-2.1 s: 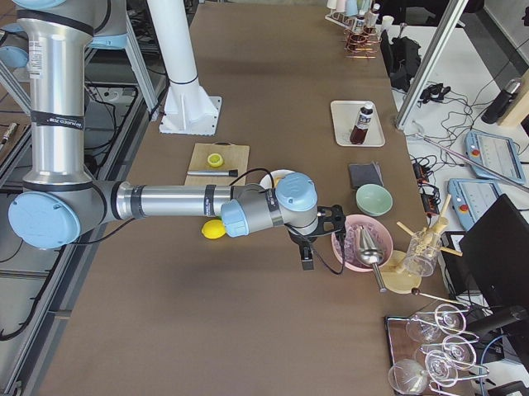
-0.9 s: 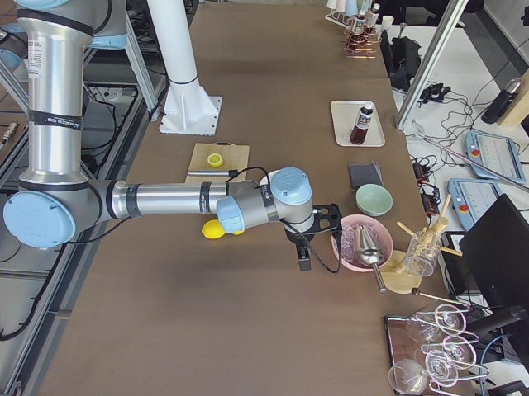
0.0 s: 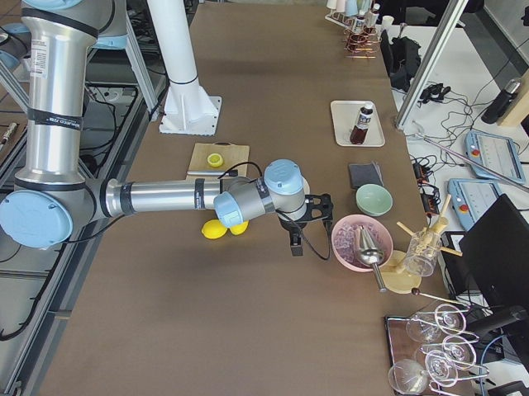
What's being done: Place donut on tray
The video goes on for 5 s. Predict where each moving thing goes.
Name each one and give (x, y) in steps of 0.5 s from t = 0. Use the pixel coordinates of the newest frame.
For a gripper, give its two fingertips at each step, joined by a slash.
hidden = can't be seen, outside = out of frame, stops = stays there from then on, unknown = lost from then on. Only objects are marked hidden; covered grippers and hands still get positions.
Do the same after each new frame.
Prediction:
white plate with yellow donut: (283, 191) (283, 191) (283, 191) (283, 191) (283, 191) (284, 191) (285, 191) (287, 176) (290, 150) (292, 124) (291, 106)
robot's left gripper: outside outside outside outside outside outside outside outside outside (292, 14)/(294, 18) (286, 41)/(290, 44)
robot's right gripper: (298, 225)/(299, 251) (294, 223)/(295, 250) (294, 215)/(294, 239) (292, 206)/(291, 225) (287, 202)/(287, 216) (287, 207)/(288, 220) (287, 211)/(288, 216) (292, 195)/(292, 196) (301, 164)/(301, 165) (298, 139)/(298, 140) (290, 117)/(290, 118)

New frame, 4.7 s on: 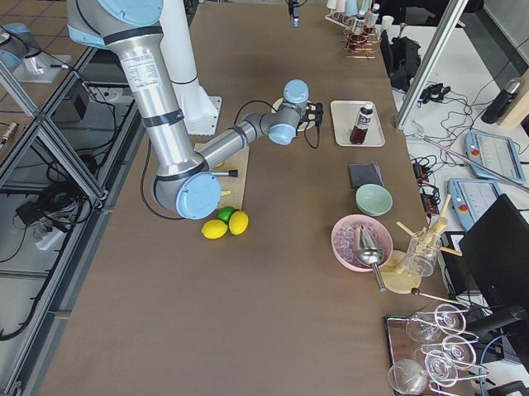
white plate with yellow donut: (293, 115) (290, 100) (286, 86) (285, 83) (285, 81) (287, 82) (294, 87) (303, 92) (319, 98) (338, 104) (356, 109)
robot's left gripper: (291, 24)/(294, 27) (283, 50)/(287, 52) (276, 63)/(280, 67) (275, 66)/(279, 69) (276, 66)/(278, 69) (277, 68)/(277, 69) (277, 71)/(277, 72) (287, 80)/(288, 80) (316, 88)/(316, 88) (334, 95)/(335, 95) (342, 98)/(342, 98)
robot's right gripper: (294, 131)/(294, 132) (288, 110)/(288, 111) (283, 97)/(283, 98) (281, 95)/(281, 95) (280, 93)/(280, 94) (281, 94)/(281, 94) (283, 95)/(282, 100) (287, 96)/(285, 113) (287, 111)/(286, 129) (289, 134)/(291, 152) (289, 157)/(293, 176)

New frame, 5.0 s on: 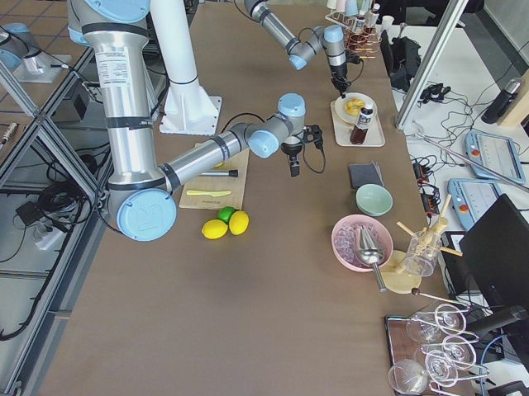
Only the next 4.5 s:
robot's left gripper: (341, 98)/(341, 98) (343, 101)/(343, 101) (332, 92)/(341, 96) (313, 56)/(318, 64) (302, 19)/(303, 28) outside outside outside stops
robot's right gripper: (289, 156)/(293, 175) (288, 163)/(293, 181) (288, 169)/(294, 189) (290, 191)/(297, 211) (298, 217)/(304, 240) (296, 236)/(301, 260) stops

